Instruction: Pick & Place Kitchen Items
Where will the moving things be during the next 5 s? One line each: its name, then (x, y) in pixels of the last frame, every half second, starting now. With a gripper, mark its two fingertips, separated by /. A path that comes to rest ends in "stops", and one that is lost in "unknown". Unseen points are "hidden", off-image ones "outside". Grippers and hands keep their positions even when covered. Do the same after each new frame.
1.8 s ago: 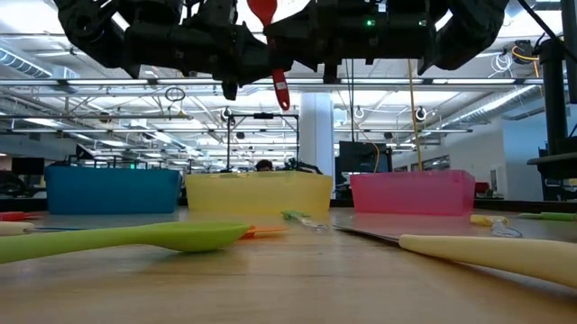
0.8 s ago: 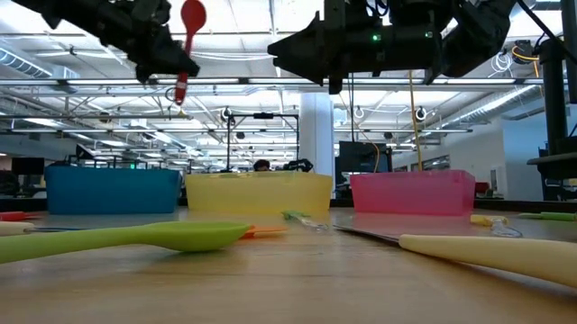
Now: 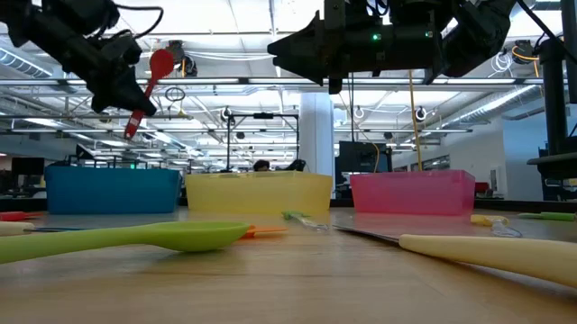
red spoon: (150, 91) (139, 133) (128, 175) hidden hidden hidden hidden hidden hidden hidden hidden
robot's left gripper: (155, 116)/(156, 114) (143, 165)/(145, 163) (126, 200)/(130, 198) (115, 206)/(122, 204) (116, 205)/(123, 203) (117, 204)/(124, 202) (119, 202)/(126, 200) (146, 177)/(152, 174) (200, 110)/(201, 104) (209, 87)/(208, 82) (209, 88)/(208, 83)
robot's right gripper: (269, 49)/(274, 60) (269, 49)/(273, 60) (269, 49)/(273, 60) (269, 49)/(273, 60) (269, 49)/(273, 60) (269, 49)/(274, 60) (268, 51)/(273, 63) (267, 41)/(271, 55) (270, 49)/(272, 65) (296, 68)/(292, 93) (398, 82)/(391, 111)

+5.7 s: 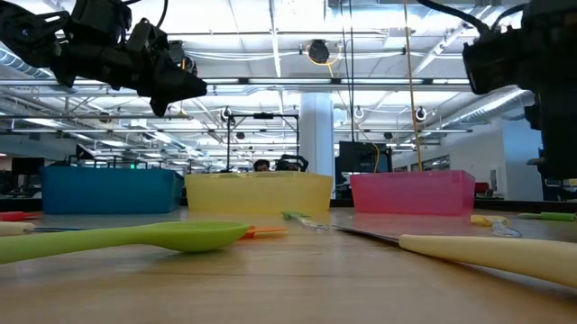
brown wooden spoon: hidden hidden hidden (572, 221) (537, 214) (451, 210) (392, 206) (374, 202) (360, 194) (355, 190) (355, 186)
cream-handled knife: (469, 251) (469, 251) (469, 251) (469, 251) (469, 251) (379, 243) (315, 238) (291, 236) (277, 236) stops
robot's left gripper: (208, 92)/(207, 86) (209, 86)/(208, 81) (209, 87)/(208, 82) (209, 87)/(208, 82) (209, 87)/(208, 82) (210, 84)/(209, 77) (242, 97)/(240, 89) (302, 144)/(301, 128) (342, 181)/(344, 156) (372, 198)/(373, 170) (372, 189)/(372, 178)
robot's right gripper: (556, 146)/(557, 159) outside outside outside (504, 186)/(504, 186) (442, 177)/(442, 177) (415, 171)/(415, 171) (406, 171)/(406, 171) (383, 150)/(383, 150) (383, 149)/(383, 149) (379, 144)/(379, 144)

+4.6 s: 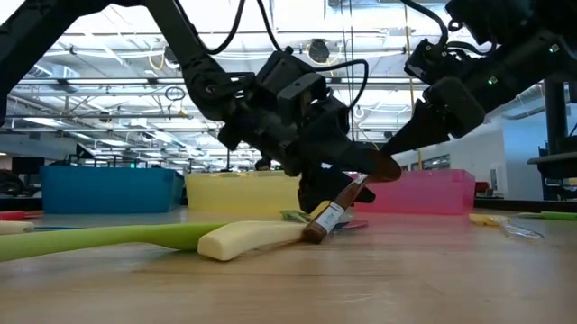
brown wooden spoon: (355, 190) (355, 185) (356, 179) (352, 172) (316, 150) (260, 141) (212, 150) (163, 159) hidden hidden hidden
cream-handled knife: (274, 236) (272, 236) (257, 235) stops
small green-handled whisk: (304, 221) (302, 220) (298, 219) (292, 219) stops
robot's left gripper: (372, 197)/(373, 171) (372, 189)/(372, 178) (374, 181)/(374, 173) (371, 172)/(371, 164) (328, 151)/(329, 145) (255, 140)/(256, 139) (181, 125)/(182, 125) (144, 157)/(146, 158) (141, 179)/(144, 178) (121, 198)/(126, 198) (120, 194)/(126, 195)
robot's right gripper: (382, 148)/(382, 148) (379, 143)/(379, 143) (370, 130)/(370, 130) (360, 113)/(363, 111) (359, 111)/(361, 109) stops

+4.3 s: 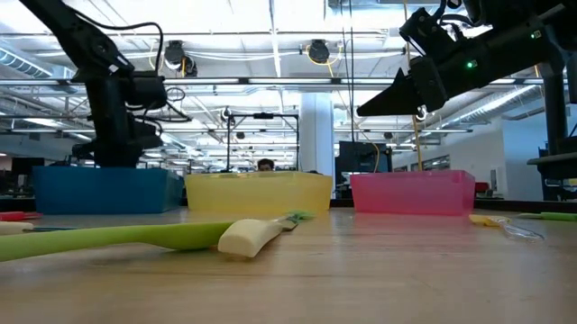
robot's left gripper: (122, 193)/(127, 193) (124, 196)/(129, 197) (122, 192)/(133, 194) (157, 151)/(166, 149) (174, 120)/(178, 115) (182, 113)/(184, 108) stops
robot's right gripper: (357, 108)/(360, 107) (357, 108)/(360, 107) (356, 106)/(359, 106) (325, 71)/(326, 79) (264, 90)/(269, 98) (359, 98)/(366, 101) (519, 136)/(530, 132) (561, 195)/(573, 187) (530, 206)/(548, 198) outside (530, 208)/(530, 208)

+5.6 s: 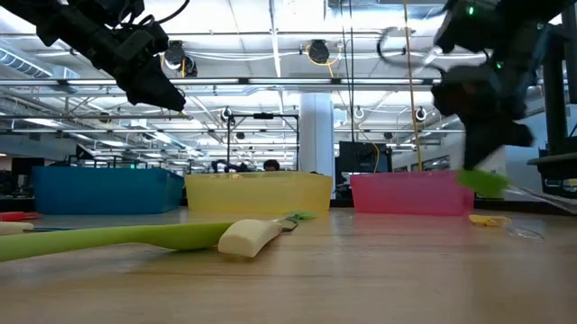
large green-handled whisk: (514, 191) (382, 128) (299, 105) (292, 126) hidden hidden hidden hidden hidden hidden hidden
robot's left gripper: (184, 110)/(186, 104) (184, 109)/(186, 102) (184, 106)/(186, 98) (184, 105)/(187, 98) (182, 107)/(184, 101) (181, 108)/(183, 102) (181, 108)/(183, 102) (181, 108)/(183, 102) (169, 118)/(172, 111) (132, 132)/(135, 119) (38, 174)/(53, 164)
robot's right gripper: (468, 161)/(468, 161) (348, 54)/(348, 54) (314, 42)/(314, 42) (288, 102)/(288, 102) (259, 141)/(259, 141) (264, 169)/(265, 169) (264, 178)/(268, 179) (249, 153)/(259, 153) (246, 114)/(255, 114) (249, 123)/(256, 119) (234, 98)/(239, 95)

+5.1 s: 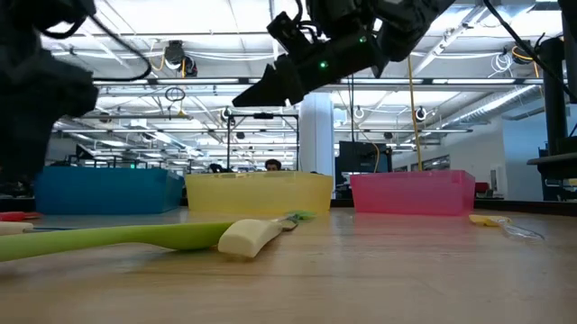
red-handled whisk: (14, 216) (14, 216) (13, 213) (15, 214) (18, 211) (38, 199) (91, 174) (177, 131) (229, 135) hidden hidden
robot's left gripper: (10, 183)/(28, 177) outside/(14, 206) outside/(19, 217) outside/(9, 232) (16, 225)/(22, 225) (76, 202)/(77, 202) (160, 159)/(161, 158) (236, 95)/(236, 94) (265, 115)/(265, 115) (267, 172)/(267, 173) (266, 191)/(263, 195)
robot's right gripper: (235, 100)/(240, 98) (241, 113)/(245, 113) (237, 106)/(241, 106) (234, 99)/(238, 97) (234, 99)/(238, 97) (234, 97)/(238, 97) (239, 110)/(243, 112) (258, 142)/(263, 146) (263, 145)/(270, 150) stops

